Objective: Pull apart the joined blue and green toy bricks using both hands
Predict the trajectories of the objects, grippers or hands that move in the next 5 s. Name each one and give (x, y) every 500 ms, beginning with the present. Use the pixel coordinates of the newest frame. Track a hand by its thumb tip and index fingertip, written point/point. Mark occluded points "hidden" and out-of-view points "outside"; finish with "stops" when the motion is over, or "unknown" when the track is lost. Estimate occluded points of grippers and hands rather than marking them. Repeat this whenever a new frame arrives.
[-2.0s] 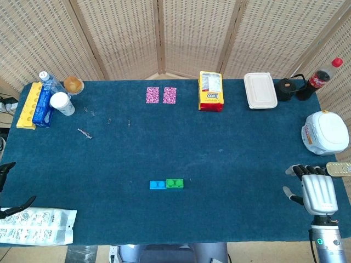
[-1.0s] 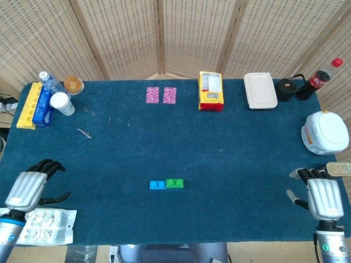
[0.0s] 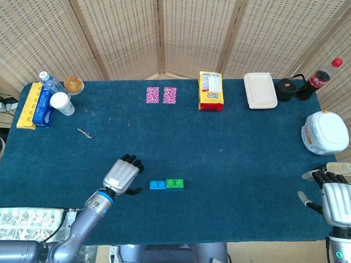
blue toy brick: (166, 185) (166, 185) (166, 186) (164, 186) (168, 171) (177, 158) (192, 160) (212, 162) (219, 161) (220, 160) (218, 157)
green toy brick: (174, 184) (174, 184) (174, 184) (172, 189) (176, 176) (185, 163) (200, 164) (220, 166) (227, 165) (228, 163) (226, 161)
left robot hand: (141, 188)/(142, 172) (155, 191)/(158, 173) (159, 192)/(162, 176) (157, 186)/(163, 173) (161, 170)/(167, 158) (169, 157)/(177, 143) (184, 157)/(193, 145) (204, 162)/(215, 149) (212, 163)/(223, 148) stops
right robot hand: (299, 192)/(302, 177) (304, 193)/(308, 178) (311, 194)/(316, 179) (314, 194)/(320, 179) (305, 193)/(310, 178) (276, 190)/(279, 171) (250, 186)/(252, 161) (237, 181)/(238, 153) (230, 178)/(231, 150) (226, 177)/(227, 149) (223, 175)/(224, 148)

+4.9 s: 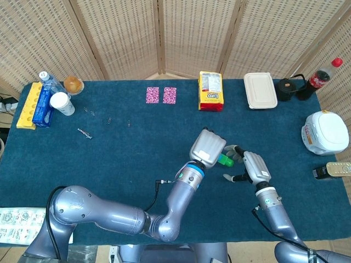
blue toy brick: (218, 157) (218, 157) (221, 156) (218, 155) (210, 155) (201, 153) (189, 150) (174, 152) (174, 160) (168, 159) (167, 159)
green toy brick: (225, 161) (227, 160) (229, 159) (229, 158) (230, 157) (234, 160) (232, 169) (225, 175) (229, 174) stops
left robot hand: (212, 161)/(223, 146) (211, 161)/(221, 145) (209, 160)/(219, 141) (208, 160)/(217, 140) (204, 160)/(213, 142) (198, 159)/(209, 142) (185, 157)/(196, 139) (169, 160)/(179, 139) (169, 168)/(186, 135) (154, 161)/(167, 123) (105, 168)/(108, 128)
right robot hand: (224, 175)/(224, 148) (222, 174)/(223, 147) (222, 171)/(224, 144) (221, 166)/(223, 144) (223, 163)/(227, 148) (227, 165)/(232, 154) (232, 174)/(234, 159) (236, 178)/(234, 155) (245, 175)/(243, 149) (249, 172)/(249, 145) (256, 171)/(255, 146)

